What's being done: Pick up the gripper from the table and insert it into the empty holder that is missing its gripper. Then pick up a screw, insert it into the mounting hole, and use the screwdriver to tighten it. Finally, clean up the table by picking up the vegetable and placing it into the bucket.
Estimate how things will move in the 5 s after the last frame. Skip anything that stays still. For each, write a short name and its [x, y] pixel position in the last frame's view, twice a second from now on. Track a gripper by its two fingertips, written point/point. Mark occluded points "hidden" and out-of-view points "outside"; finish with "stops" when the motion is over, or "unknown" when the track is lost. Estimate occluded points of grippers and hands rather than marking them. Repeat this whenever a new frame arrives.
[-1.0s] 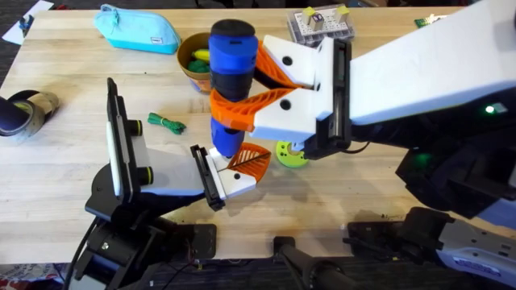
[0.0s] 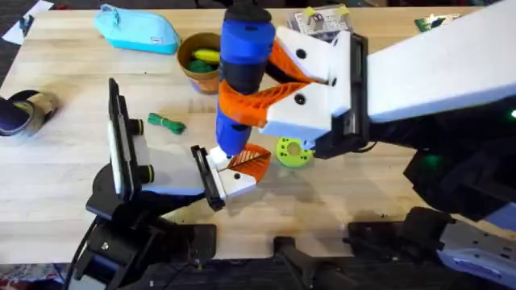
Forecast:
blue and black electric screwdriver: [241, 77] [235, 83] [234, 83] [232, 83] [232, 83] [232, 82] [233, 76] [234, 77] [234, 82] stops
right gripper: [219, 94]/[240, 56] [214, 94]/[233, 59] [214, 93]/[231, 58] [212, 92]/[230, 57] [211, 91]/[230, 57] [211, 90]/[230, 55] [211, 87]/[232, 52] [212, 89]/[233, 53] [212, 92]/[231, 56] stops

